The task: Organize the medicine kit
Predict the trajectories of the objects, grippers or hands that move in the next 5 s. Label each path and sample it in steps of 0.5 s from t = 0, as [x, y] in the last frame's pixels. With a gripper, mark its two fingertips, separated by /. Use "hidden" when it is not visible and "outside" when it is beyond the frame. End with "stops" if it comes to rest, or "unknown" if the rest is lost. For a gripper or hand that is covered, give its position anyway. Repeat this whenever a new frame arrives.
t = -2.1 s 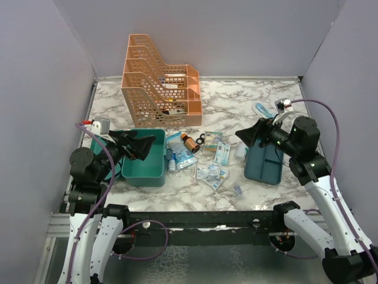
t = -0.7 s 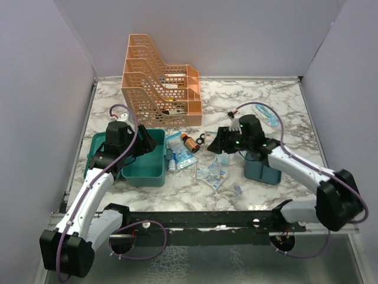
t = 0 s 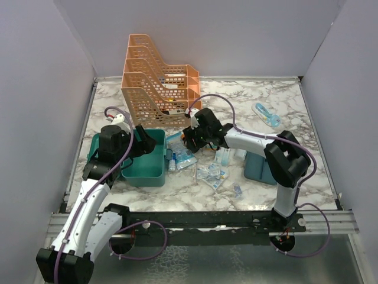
brown medicine bottle with orange cap: [190, 143] [190, 143] [189, 142] [181, 138] [169, 134] [153, 142] [150, 143] [149, 141] hidden hidden hidden
small white roll with blue label: [172, 162] [172, 162] [172, 162] [172, 162] [172, 162] [172, 162] [174, 162] [177, 163] [179, 162] stops
clear and blue zip bag: [181, 151] [181, 151] [181, 151] [181, 151] [181, 151] [181, 151] [182, 151] [184, 151] [187, 150] [189, 149] [189, 149]
teal medicine box with hinged lid: [128, 156] [128, 156] [128, 156] [128, 156] [128, 156] [128, 156] [130, 156] [134, 156] [136, 155] stops
robot's left gripper: [142, 144]/[156, 141] [139, 143]/[155, 141] [135, 141]/[152, 138] [130, 138]/[148, 135] [123, 143]/[140, 136] [113, 145]/[130, 136] [105, 143]/[123, 134] [89, 138]/[109, 128] stops
robot's right gripper: [187, 147]/[195, 141] [189, 149]/[195, 144] [188, 148]/[194, 144] [192, 137]/[198, 133] [177, 138]/[183, 132] [152, 151]/[156, 144] [159, 151]/[163, 144] [154, 149]/[157, 141] [159, 146]/[162, 139] [163, 148]/[166, 136] [162, 146]/[164, 136]

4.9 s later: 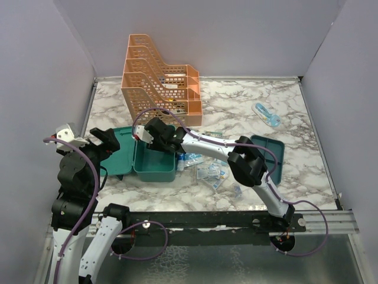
robot's left gripper: [89, 139]/[110, 129] [90, 139]/[111, 129] [92, 140]/[113, 130] [93, 141]/[114, 131] [94, 141]/[114, 131] [103, 136]/[126, 130] [117, 131]/[140, 130] [123, 132]/[145, 131] [124, 132]/[145, 131] [124, 132]/[146, 132] [128, 133]/[148, 133]
robot's right gripper: [163, 145]/[165, 135] [155, 144]/[158, 134] [155, 145]/[157, 138] [156, 144]/[158, 137] [153, 142]/[159, 131] [165, 126]/[176, 117] [217, 136]/[231, 135] [232, 143]/[243, 146] [236, 147]/[247, 151] [238, 151]/[247, 154] [231, 147]/[240, 149]

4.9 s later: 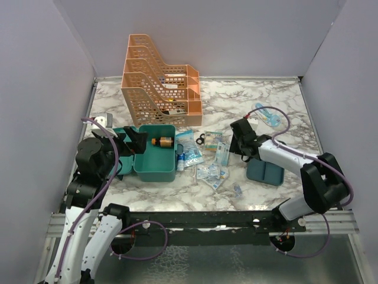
white bottle with green label: hidden [213, 137] [207, 149] [168, 150] [154, 141] [156, 145] [157, 148] [158, 149] stops
robot's left gripper: [127, 133]/[147, 132] [144, 136]/[161, 136] [155, 144]/[168, 142] [134, 141]/[150, 140] [117, 145]/[136, 143] [105, 151]/[125, 144] [99, 155]/[118, 144] stops
robot's right gripper: [233, 148]/[242, 150] [213, 146]/[219, 143] [208, 160]/[211, 154] [173, 159]/[175, 152] [159, 147]/[162, 139] [159, 153]/[161, 144] [161, 155]/[163, 146] [163, 155]/[165, 143] [162, 154]/[164, 146] [159, 153]/[162, 142] [156, 153]/[158, 142]

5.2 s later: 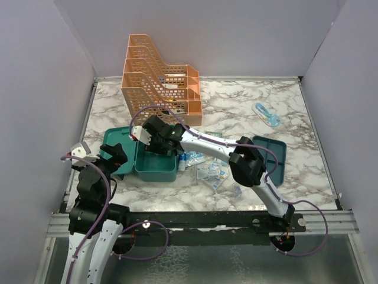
white bottle with green label: [159, 150] hidden hidden hidden [169, 146] stops
small white roll with blue label: [182, 162] [182, 162] [182, 162] [186, 159] [188, 157] [188, 157] [188, 157] [188, 157] [188, 157] [194, 147] [200, 135]
robot's left gripper: [99, 154]/[118, 144] [102, 152]/[121, 141] [103, 151]/[122, 140] [102, 150]/[121, 139] [100, 149]/[120, 139] [108, 144]/[129, 138] [117, 140]/[138, 137] [124, 137]/[144, 135] [127, 134]/[147, 132] stops
robot's right gripper: [159, 151]/[161, 142] [160, 151]/[161, 146] [161, 151]/[161, 147] [168, 148]/[168, 145] [169, 148]/[170, 140] [181, 123]/[189, 118] [203, 138]/[211, 138] [192, 156]/[200, 156] [187, 156]/[193, 155] [191, 153]/[192, 153] [202, 135]/[203, 135]

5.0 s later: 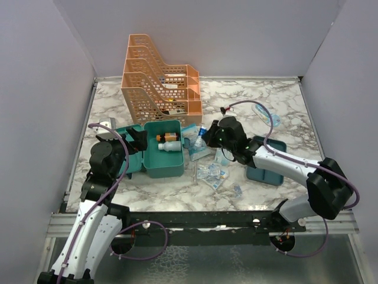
small white roll with blue label: [201, 136] [180, 117] [153, 138] [151, 140] [152, 143] [153, 144] stops
robot's left gripper: [125, 134]/[145, 130] [115, 140]/[136, 135] [112, 144]/[133, 138] [111, 144]/[132, 138] [111, 144]/[132, 138] [111, 144]/[132, 138] [111, 144]/[132, 138] [111, 143]/[132, 138] [125, 134]/[147, 139] [136, 136]/[154, 141] [138, 137]/[156, 140]
robot's right gripper: [202, 136]/[203, 136] [182, 117]/[182, 117] [155, 137]/[156, 137] [151, 139]/[152, 139] [152, 141]/[153, 141] [158, 140]/[159, 140] [154, 141]/[159, 140] [146, 130]/[153, 129] [174, 128]/[184, 126] [208, 148]/[218, 147] [197, 142]/[203, 141]

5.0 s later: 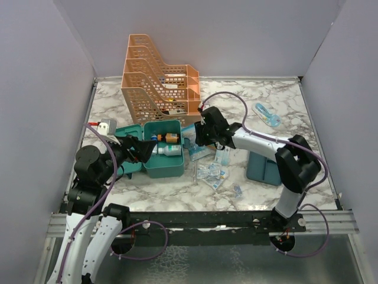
clear and blue zip bag: [195, 143] [195, 143] [197, 143] [201, 138] [200, 129] [183, 133] [165, 145] [162, 151] [162, 155] [163, 155] [165, 157]
light blue flat sachet: [222, 154] [222, 154] [225, 155] [230, 157] [234, 160] stops
robot's left gripper: [139, 137]/[156, 140] [137, 138]/[154, 140] [136, 137]/[152, 138] [136, 138]/[152, 140] [138, 139]/[155, 140] [136, 143]/[152, 141] [118, 146]/[135, 140] [117, 146]/[133, 138] [112, 144]/[128, 136] [107, 144]/[124, 135] [107, 144]/[124, 135]
robot's right gripper: [196, 142]/[202, 140] [191, 141]/[197, 138] [196, 139]/[197, 139] [201, 135]/[202, 135] [202, 125]/[203, 124] [186, 130]/[186, 129] [163, 144]/[163, 144] [160, 152]/[160, 151] [161, 154]/[161, 153] [162, 156]/[162, 155] [163, 161]/[163, 160]

